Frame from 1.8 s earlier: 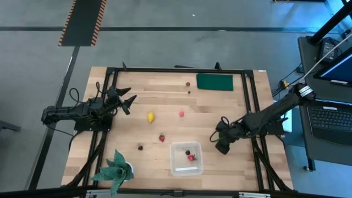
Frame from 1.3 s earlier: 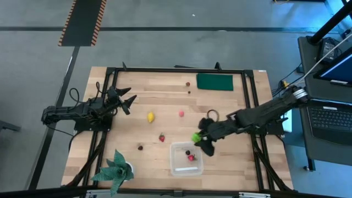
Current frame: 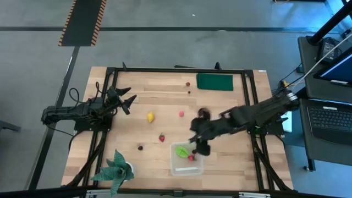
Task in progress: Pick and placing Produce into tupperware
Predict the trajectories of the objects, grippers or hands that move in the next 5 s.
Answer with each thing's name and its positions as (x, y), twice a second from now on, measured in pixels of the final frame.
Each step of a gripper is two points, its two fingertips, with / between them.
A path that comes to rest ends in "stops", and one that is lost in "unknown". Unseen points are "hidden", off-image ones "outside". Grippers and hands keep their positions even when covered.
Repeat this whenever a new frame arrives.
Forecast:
robot's left gripper: (131, 88)/(137, 95) (132, 89)/(136, 94) (132, 89)/(136, 95) (132, 89)/(137, 95) (132, 88)/(137, 96) (132, 88)/(137, 95) (134, 89)/(137, 99) (142, 86)/(146, 97) (147, 87)/(154, 95) (143, 102)/(152, 105) (145, 113)/(155, 114)
robot's right gripper: (190, 140)/(191, 131) (216, 122)/(218, 115) (223, 115)/(226, 110) (222, 110)/(226, 107) (222, 107)/(227, 104) (223, 105)/(227, 102) (223, 103)/(228, 99) (223, 102)/(228, 99) (221, 105)/(226, 102) (219, 112)/(223, 107) (219, 114)/(222, 109)

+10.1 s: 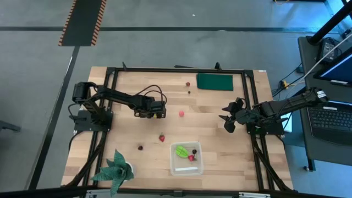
yellow lemon: (155, 114) (155, 114) (155, 115) (154, 115) (150, 116) (145, 118) (146, 120) (147, 122) (148, 124) (149, 127) (149, 128)
robot's left gripper: (150, 115)/(159, 115) (150, 112)/(160, 112) (149, 116)/(159, 114) (147, 116)/(157, 114) (144, 114)/(154, 117) (143, 115)/(153, 117) (143, 114)/(153, 117) (145, 115)/(152, 119) (148, 116)/(156, 121) (148, 123)/(155, 128) (148, 125)/(155, 130)

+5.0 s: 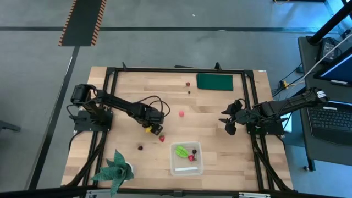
yellow lemon: (149, 128) (149, 128) (149, 129) (150, 129) hidden (189, 142) (190, 146) (192, 152) (193, 158) stops
red strawberry: (192, 158) (192, 158) (192, 158) (192, 158) (192, 158) (192, 158) (192, 160) (193, 164) (193, 167) stops
robot's left gripper: (148, 125)/(155, 130) (148, 126)/(155, 131) (148, 127)/(154, 131) (148, 127)/(153, 130) (162, 125)/(167, 129) (187, 133)/(190, 140) (187, 146)/(189, 153) (186, 147)/(188, 154) (186, 147)/(188, 156) (190, 138)/(192, 148) (188, 127)/(189, 137)

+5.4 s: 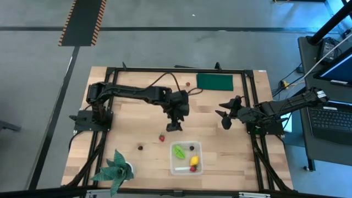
robot's left gripper: (183, 121)/(182, 130) (180, 105)/(179, 114) (182, 107)/(180, 116) (183, 108)/(182, 116) (183, 110)/(182, 117) (179, 111)/(179, 117) (180, 112)/(179, 117) (180, 113)/(180, 117) (186, 112)/(186, 116) (197, 129)/(195, 133) (189, 142)/(188, 146)

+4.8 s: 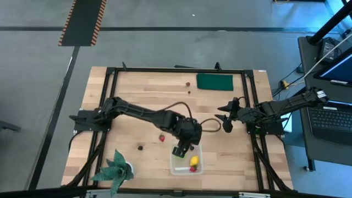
yellow lemon: (194, 161) (194, 161) (193, 152) stops
red strawberry: (193, 168) (193, 168) (189, 162) (189, 162) (191, 167) stops
robot's left gripper: (192, 140)/(191, 144) (187, 142)/(186, 147) (187, 142)/(186, 148) (193, 142)/(192, 148) (179, 125)/(179, 132) (172, 106)/(174, 113) (159, 105)/(163, 110) (156, 116)/(159, 121) (154, 121)/(158, 129) (153, 121)/(158, 132) (157, 125)/(164, 133)

